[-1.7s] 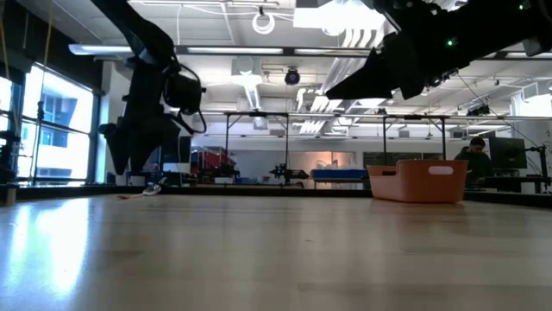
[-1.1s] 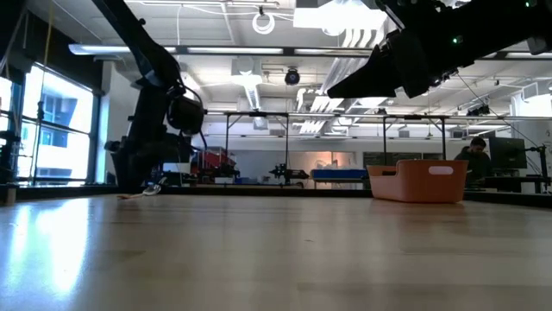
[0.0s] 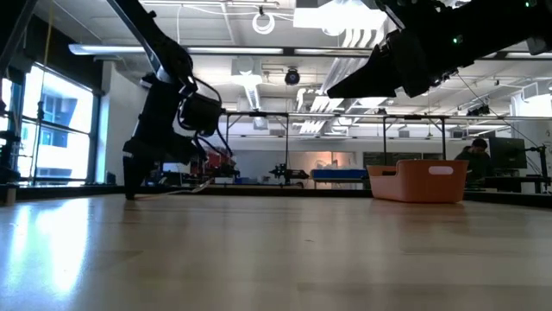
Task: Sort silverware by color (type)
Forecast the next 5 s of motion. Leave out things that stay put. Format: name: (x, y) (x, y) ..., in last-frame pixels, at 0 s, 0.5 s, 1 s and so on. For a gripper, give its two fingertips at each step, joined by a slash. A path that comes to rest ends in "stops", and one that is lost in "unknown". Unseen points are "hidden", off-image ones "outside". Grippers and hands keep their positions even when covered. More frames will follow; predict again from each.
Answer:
metal utensil with orange handle: (172, 192) (217, 193) (254, 191) (264, 190) (264, 191) (264, 184) (306, 150) (389, 92) hidden hidden hidden
robot's left gripper: (130, 200)/(129, 200) (164, 207)/(163, 207) (207, 211)/(207, 211) (218, 213)/(218, 213) (219, 213)/(219, 213) (221, 213)/(221, 213) (239, 168)/(236, 169) (239, 103)/(237, 101) (221, 123)/(218, 122) (222, 115)/(220, 114) (223, 114)/(221, 112)
robot's right gripper: (329, 93)/(329, 93) (334, 147)/(334, 147) (303, 153)/(313, 156) (299, 154)/(311, 162) (288, 179)/(300, 186) (277, 175)/(279, 177) (296, 126)/(297, 127) (403, 60)/(403, 61) outside outside outside

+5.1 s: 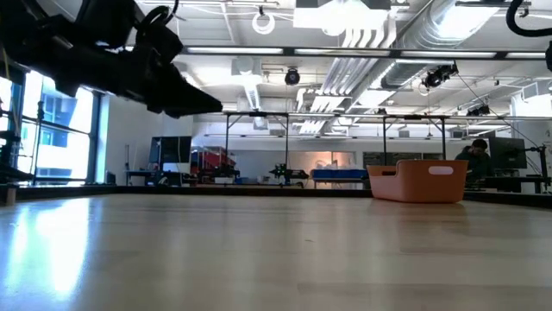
robot's left gripper: (223, 109)/(221, 107) (207, 76)/(205, 73) (203, 72)/(203, 72) (193, 65)/(193, 65) (160, 74)/(160, 74) (151, 81)/(151, 81) (151, 82)/(151, 82) (151, 83)/(151, 83) (153, 93)/(153, 93) stops
robot's right gripper: outside (483, 56)/(482, 56) (384, 53)/(384, 53) (399, 76)/(399, 76) (408, 62)/(408, 62) (418, 38)/(418, 38) (409, 68)/(409, 68) (423, 57)/(423, 57) (418, 92)/(418, 92) stops

